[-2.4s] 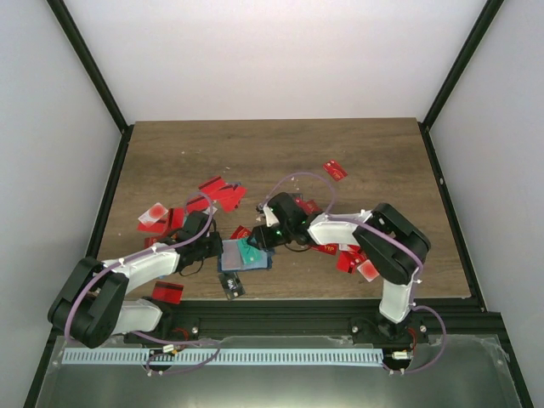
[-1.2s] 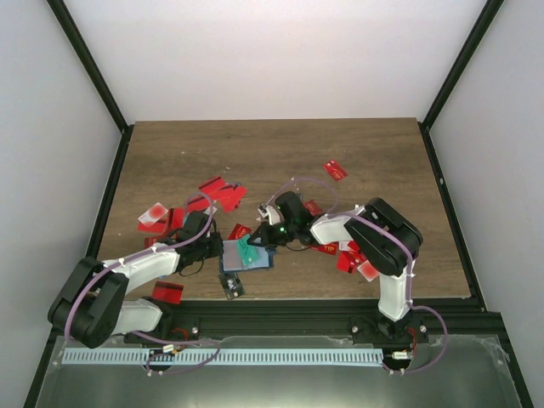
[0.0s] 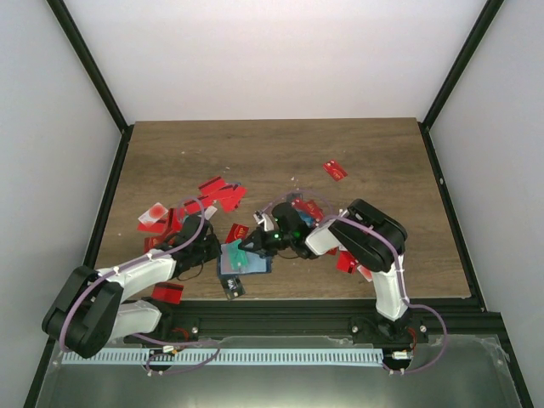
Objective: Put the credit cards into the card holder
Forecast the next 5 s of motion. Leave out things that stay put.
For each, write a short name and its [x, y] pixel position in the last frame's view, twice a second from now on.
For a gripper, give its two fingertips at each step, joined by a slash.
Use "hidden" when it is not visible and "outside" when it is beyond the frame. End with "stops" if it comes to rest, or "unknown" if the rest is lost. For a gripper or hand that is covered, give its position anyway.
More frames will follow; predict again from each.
blue card holder: [244, 258] [239, 268] [237, 269] [233, 273] [226, 277] [245, 254] [249, 252] stops
green credit card: [237, 254] [232, 261] [233, 263] [228, 265] [220, 268] [236, 251] stops
red VIP card: [236, 236] [236, 236] [236, 236] [235, 237] [234, 239] [242, 227] [247, 224] stops
robot's left gripper: [218, 247]/[218, 247] [217, 248]/[217, 248] [217, 248]/[217, 248] [217, 248]/[217, 248] [213, 250]/[213, 250] [215, 256]/[216, 255] [214, 262]/[220, 259] [222, 261]/[223, 261] stops
robot's right gripper: [239, 247]/[239, 247] [233, 252]/[242, 254] [245, 258]/[247, 258] [239, 261]/[240, 261] [228, 267]/[230, 267] [243, 244]/[245, 244] [251, 240]/[257, 238] [252, 247]/[254, 247] [252, 253]/[254, 253] [245, 258]/[247, 258] [245, 253]/[248, 252]

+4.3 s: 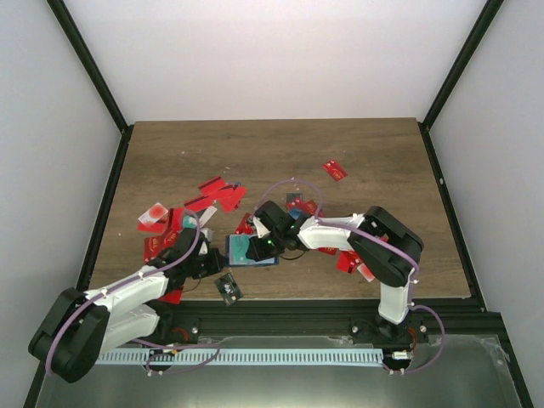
robot's left gripper: [226, 261]/[226, 261] [226, 261]/[227, 261] [225, 262]/[225, 261] [223, 255]/[225, 255] [242, 252]/[244, 252] [251, 254]/[252, 254] [255, 257]/[256, 257] [255, 256]/[256, 256] [235, 243]/[238, 243] [226, 249]/[228, 248] [230, 251]/[233, 251]
robot's right gripper: [247, 256]/[248, 256] [244, 258]/[246, 257] [252, 251]/[258, 249] [268, 252]/[279, 249] [268, 254]/[278, 252] [266, 252]/[276, 251] [262, 253]/[269, 252] [259, 252]/[263, 251] [247, 251]/[252, 250] [230, 253]/[238, 251] [229, 247]/[238, 244]

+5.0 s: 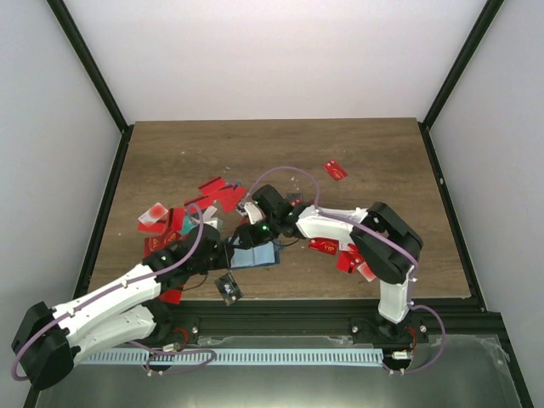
robot's left gripper: [230, 252]/[233, 251] [218, 272]/[228, 270] [211, 292]/[227, 285] [219, 298]/[233, 289] [226, 295]/[237, 287] [215, 306]/[228, 297] [216, 304]/[228, 296] [217, 303]/[228, 295] [218, 302]/[227, 296] [220, 301]/[227, 296] [222, 300]/[225, 297]
robot's right gripper: [230, 246]/[239, 243] [240, 274]/[249, 270] [236, 283]/[245, 280] [236, 284]/[241, 282] [236, 287]/[239, 285] [230, 291]/[232, 290] [229, 283]/[232, 282] [235, 281]/[239, 280] [228, 289]/[231, 287] stops

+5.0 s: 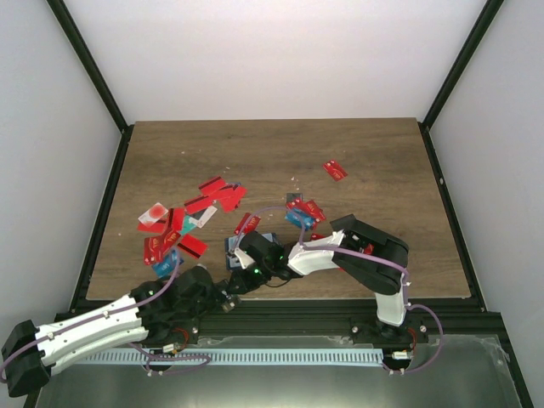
black VIP card: [226, 296] [227, 289] [237, 260] [251, 234] [248, 237] [247, 241] [248, 240] [246, 236] [244, 231] [248, 237] [250, 245]
robot's left gripper: [222, 299]/[225, 297] [224, 290]/[224, 290] [233, 257]/[233, 257] [251, 235]/[251, 235] [247, 239]/[247, 239] [246, 243]/[246, 243] [248, 243]/[248, 243] [252, 247]/[252, 247] [243, 233]/[243, 233] [247, 232]/[247, 232] [249, 246]/[249, 246]
robot's right gripper: [227, 292]/[230, 291] [226, 288]/[229, 287] [242, 248]/[247, 247] [268, 240]/[273, 240] [268, 246]/[273, 246] [273, 252]/[277, 251] stops

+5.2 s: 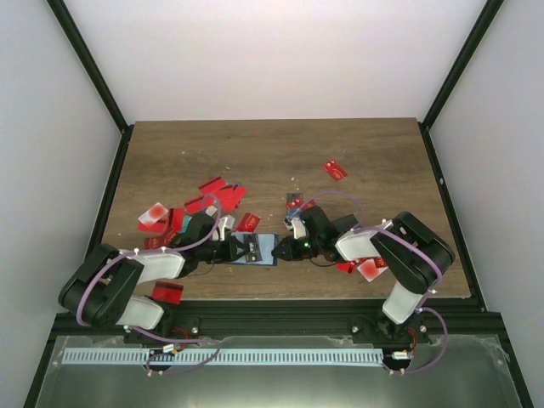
robot's left gripper: [249, 249]/[249, 249] [256, 248]/[256, 248] [252, 247]/[252, 247] [249, 247]/[249, 247] [246, 250]/[246, 250] [251, 250]/[251, 250] [252, 251]/[260, 249] [241, 249]/[258, 249] [241, 248]/[261, 249] [251, 248]/[266, 251] [251, 251]/[269, 255]

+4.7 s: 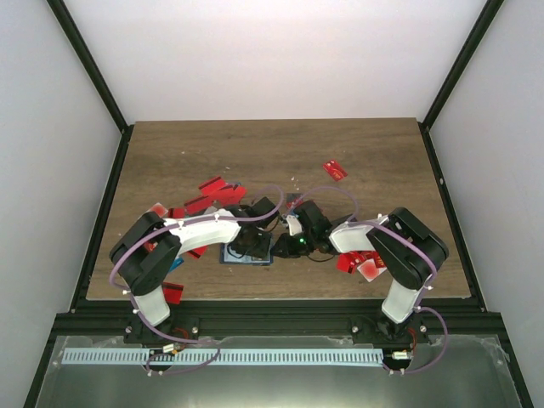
blue card holder: [246, 248] [249, 250] [249, 250] [249, 250] [249, 250] [251, 249] [254, 247] stops
robot's left gripper: [252, 250]/[262, 253] [251, 242]/[274, 247] [212, 238]/[238, 237] [209, 250]/[232, 245] [218, 253]/[237, 249] [224, 252]/[241, 248] [231, 243]/[247, 239] [248, 237]/[263, 235] [261, 243]/[272, 241] [262, 244]/[262, 244] [263, 246]/[263, 246]
robot's right gripper: [271, 252]/[273, 252] [274, 250]/[276, 250] [277, 244]/[288, 242] [282, 245]/[295, 243] [282, 248]/[287, 248] [279, 248]/[281, 248] [278, 248]/[279, 248] [277, 247]/[277, 247] [277, 247]/[278, 247] [276, 245]/[277, 245] [265, 247]/[269, 247]

